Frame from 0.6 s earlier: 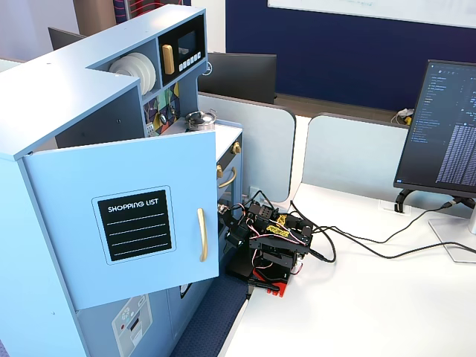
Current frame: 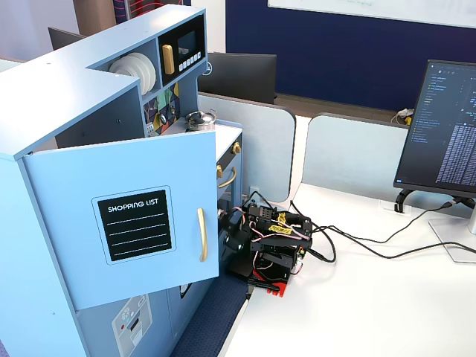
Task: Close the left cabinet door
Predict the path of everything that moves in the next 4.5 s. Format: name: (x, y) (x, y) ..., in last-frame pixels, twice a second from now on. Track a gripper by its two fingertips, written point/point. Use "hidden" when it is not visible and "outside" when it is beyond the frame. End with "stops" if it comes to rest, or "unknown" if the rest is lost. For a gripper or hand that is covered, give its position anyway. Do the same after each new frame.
blue cabinet door with shopping list: (132, 217) (131, 216) (131, 216) (129, 213) (111, 199) (100, 192) stops
black robot gripper: (220, 263)/(226, 266) (215, 280)/(223, 283) (211, 297)/(221, 301) (199, 306)/(210, 311) (156, 262)/(163, 271) (153, 243)/(158, 252) (186, 247)/(192, 253) (219, 250)/(224, 252) (223, 251)/(228, 254) (223, 251)/(228, 254)

